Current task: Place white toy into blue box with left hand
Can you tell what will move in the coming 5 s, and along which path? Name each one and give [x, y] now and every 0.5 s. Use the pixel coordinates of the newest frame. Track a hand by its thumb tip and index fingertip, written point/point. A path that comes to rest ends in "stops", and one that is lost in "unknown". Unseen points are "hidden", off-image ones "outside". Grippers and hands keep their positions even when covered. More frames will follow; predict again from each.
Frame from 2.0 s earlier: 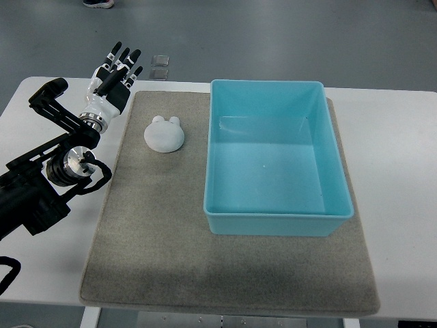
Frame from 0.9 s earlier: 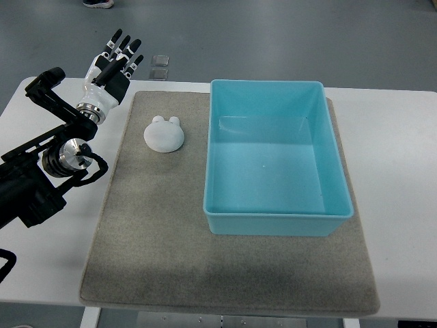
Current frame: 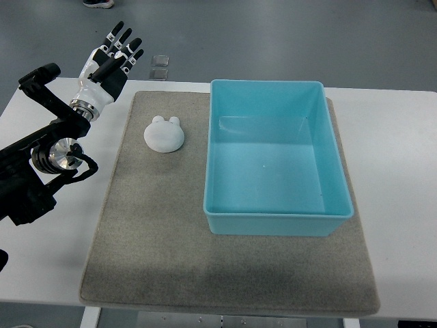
black and white left robot hand: [140, 40]/[122, 23] [141, 41]/[123, 23] [147, 47]/[128, 27] [152, 53]/[134, 30] [155, 55]/[136, 31] [152, 52]/[133, 27] [150, 55]/[131, 28] [146, 77]/[141, 39] [142, 107]/[155, 53] [138, 134]/[164, 77] [137, 149]/[167, 99]

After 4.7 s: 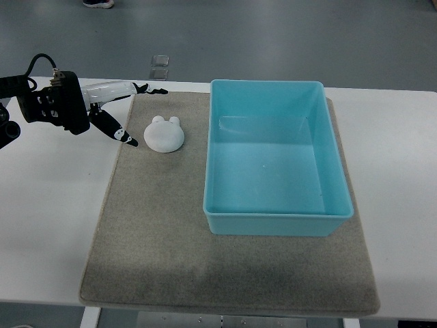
white plush toy: [164, 135] [164, 135] [164, 135] [161, 131] [159, 127] [174, 78] [229, 98] [267, 137] [270, 168] [264, 176] [264, 176]
black and white left robot hand: [137, 145]/[167, 92] [137, 152]/[168, 104] [153, 157]/[178, 126] [155, 145]/[174, 122] [157, 133]/[169, 118] [173, 84]/[185, 67] [226, 104]/[241, 85] [254, 139]/[280, 100] [256, 159]/[292, 95] [226, 101]/[233, 44] [181, 45]/[159, 9]

